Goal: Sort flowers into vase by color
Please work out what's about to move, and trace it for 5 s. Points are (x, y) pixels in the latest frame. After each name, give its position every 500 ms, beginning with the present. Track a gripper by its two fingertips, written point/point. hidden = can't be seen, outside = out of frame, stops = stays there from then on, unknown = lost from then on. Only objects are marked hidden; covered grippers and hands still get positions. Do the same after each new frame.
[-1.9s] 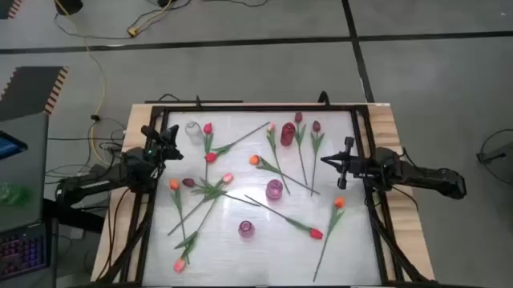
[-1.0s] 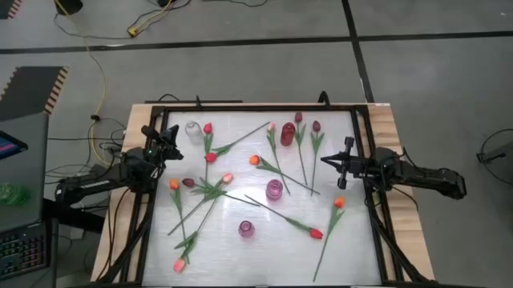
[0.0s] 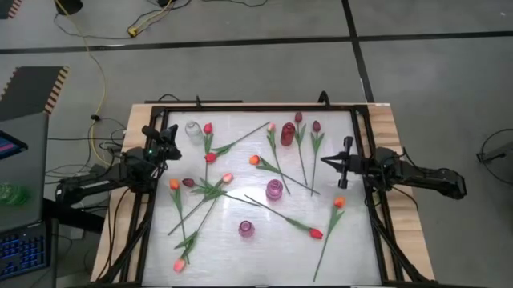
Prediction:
dark red tulip: (316, 150) (316, 150) (316, 150) (316, 150) (316, 150) (316, 150) (316, 150) (316, 150) (316, 150) (319, 148) (322, 139)
robot's left gripper: (176, 125)/(176, 125) (178, 126)/(178, 126) (200, 170)/(200, 170) (200, 163)/(200, 163) (199, 152)/(199, 153) stops
robot's right gripper: (321, 160)/(321, 159) (321, 160)/(321, 159) (321, 160)/(321, 159) (321, 157)/(322, 155) (323, 150)/(325, 143) (321, 140)/(328, 135) (317, 138)/(326, 136) (314, 141)/(322, 140) (313, 145)/(322, 143) (317, 143)/(319, 143) (320, 136)/(321, 135)

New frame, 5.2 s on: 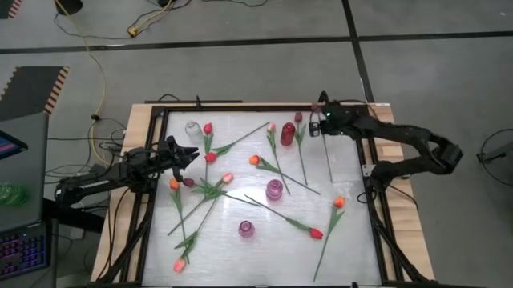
dark red tulip: (323, 135) (317, 93) (314, 86) (308, 88) (302, 89) (298, 94) (295, 99) (289, 104) (285, 107) stops
robot's right gripper: (320, 124)/(321, 124) (315, 87)/(315, 87) (314, 81)/(314, 80) (302, 83)/(303, 82) (301, 85)/(301, 84) (298, 89)/(299, 88) (294, 98)/(298, 93) (293, 109)/(300, 101) (309, 119)/(317, 113) (310, 133)/(318, 128) (304, 138)/(312, 133)

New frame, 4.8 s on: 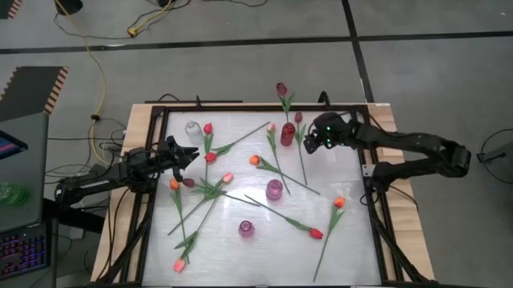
dark red tulip: (301, 142) (301, 142) (301, 142) (300, 143) (301, 142) (304, 128) (304, 101) (301, 87) (294, 92) (287, 96) (282, 100)
robot's right gripper: (304, 137)/(312, 132) (301, 142)/(308, 138) (296, 145)/(304, 141) (298, 145)/(302, 142) (301, 144)/(301, 144) (308, 126)/(309, 126) (308, 95)/(308, 94) (295, 95)/(295, 94) (284, 99)/(284, 98) (282, 99)/(283, 98) (279, 102)/(280, 101)

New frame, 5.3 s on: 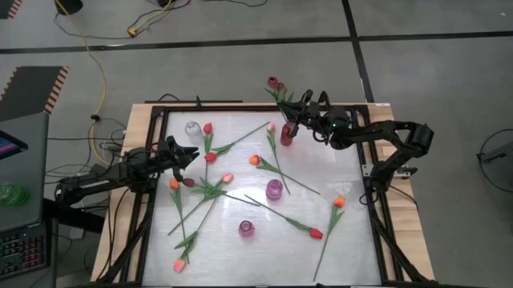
dark red tulip: (281, 102) (281, 102) (281, 106) (283, 113) (282, 117) stops
robot's left gripper: (198, 150)/(199, 154) (198, 150)/(199, 154) (198, 150)/(199, 154) (198, 150)/(199, 154) (198, 150)/(199, 154) (199, 149)/(200, 153) (202, 147)/(203, 150) (205, 142)/(207, 146) (212, 143)/(214, 147) (199, 168)/(201, 171) (179, 188)/(183, 189)
robot's right gripper: (278, 103)/(279, 102) (278, 103)/(279, 102) (278, 105)/(279, 101) (280, 110)/(283, 101) (293, 117)/(297, 107) (300, 119)/(304, 109) (300, 119)/(303, 110) (300, 123)/(303, 113) (300, 123)/(303, 113) (300, 126)/(303, 117) (300, 127)/(303, 118)

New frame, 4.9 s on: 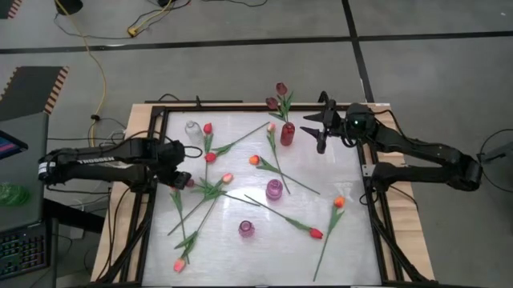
orange tulip: (180, 212) (180, 212) (180, 212) (180, 212) (180, 212) (182, 207) (186, 197) (196, 176) (198, 155) (184, 127) (169, 102)
pale pink tulip: (206, 198) (206, 198) (206, 198) (206, 198) (206, 198) (207, 198) (208, 199) (213, 201) (215, 201) (218, 199) (220, 198)
robot's left gripper: (179, 188)/(183, 189) (177, 194)/(182, 195) (174, 200)/(179, 201) (176, 200)/(181, 202) (177, 201)/(180, 201) (180, 200)/(180, 200) (190, 187)/(190, 187) (197, 163)/(197, 163) (200, 145)/(200, 145) (190, 119)/(190, 119) (166, 97)/(166, 97)

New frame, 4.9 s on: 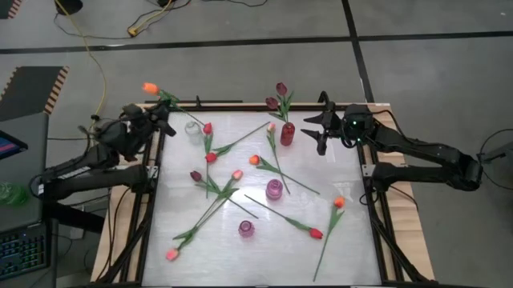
orange tulip: (171, 102) (155, 97) (159, 100) (168, 104) (176, 107) (184, 114) (192, 106) stops
robot's left gripper: (169, 99)/(169, 99) (153, 92)/(153, 92) (158, 95)/(158, 95) (164, 96)/(164, 96) (174, 101)/(174, 101) (175, 101)/(180, 103) (174, 104)/(181, 108) (194, 133)/(199, 137) (201, 149)/(207, 152) (202, 153)/(209, 155) (206, 153)/(212, 153)

